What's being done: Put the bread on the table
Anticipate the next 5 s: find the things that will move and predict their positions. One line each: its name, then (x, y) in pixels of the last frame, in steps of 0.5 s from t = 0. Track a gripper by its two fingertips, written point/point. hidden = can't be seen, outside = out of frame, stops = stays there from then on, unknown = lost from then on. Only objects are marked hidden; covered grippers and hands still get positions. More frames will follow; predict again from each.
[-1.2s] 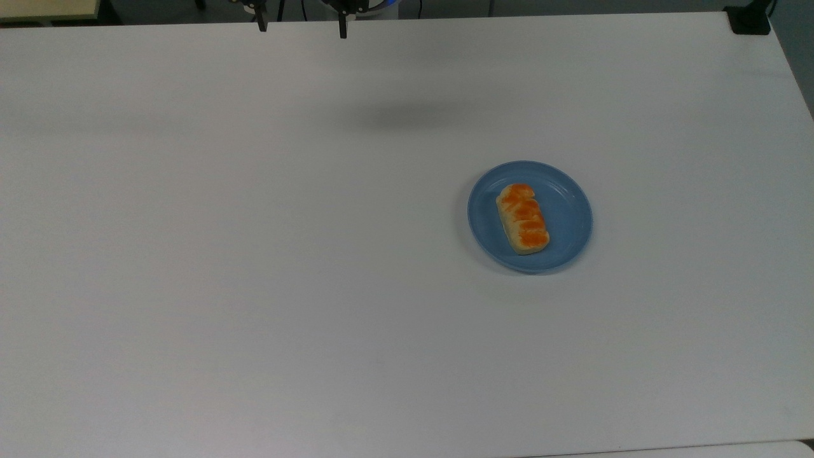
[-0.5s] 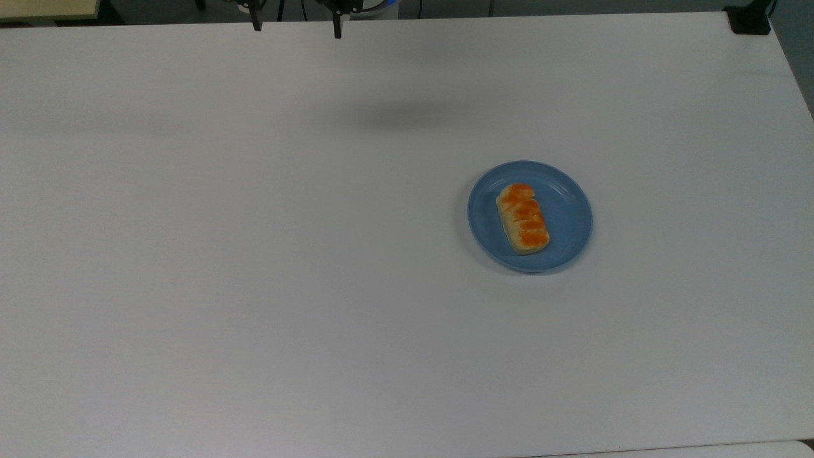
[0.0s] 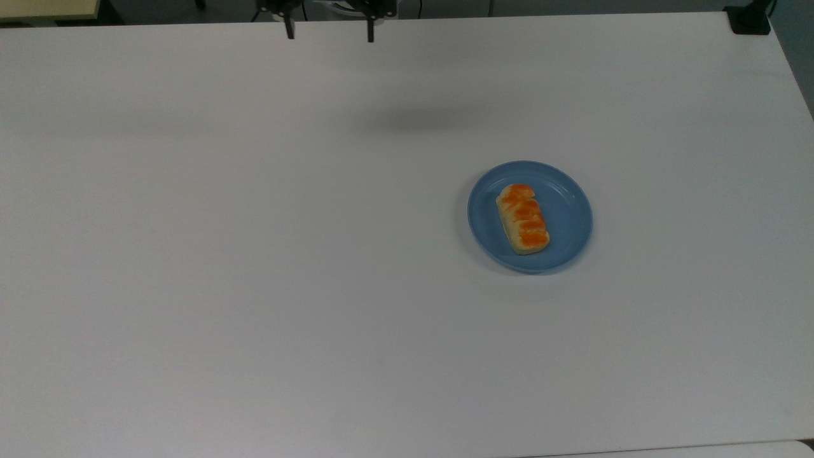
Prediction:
golden bread roll: (523, 219) (523, 219) (523, 219) (523, 219) (523, 219) (523, 219) (523, 220) (487, 215) (377, 230) (334, 230) (243, 224)
gripper: (296, 35)/(366, 37) (364, 73)/(432, 71) (438, 154)/(499, 151) (481, 190)/(538, 186) (499, 205)/(553, 200) (502, 222)/(550, 218) (519, 226)/(540, 224) (479, 219)/(501, 218) (367, 231)/(389, 231) (324, 228)/(346, 229) (234, 218)/(256, 219)

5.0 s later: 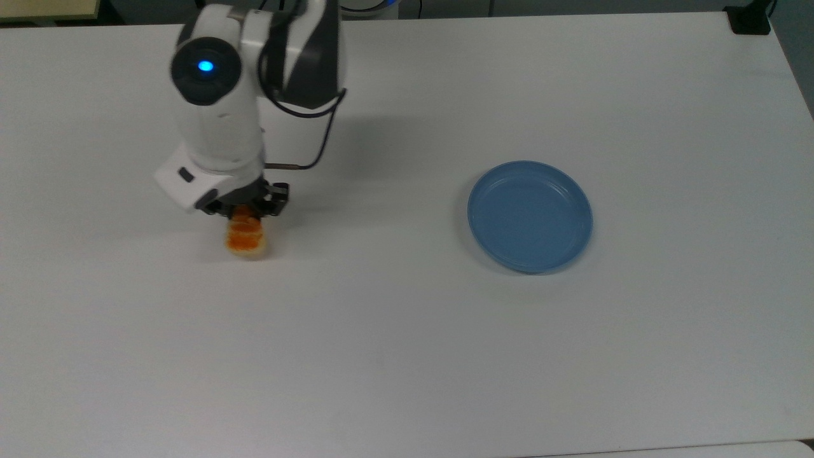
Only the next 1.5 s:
golden bread roll: (247, 224) (197, 226) stops
gripper: (240, 220)/(263, 220) (189, 225)/(218, 224) (182, 228)/(239, 227) (260, 122)/(327, 125)

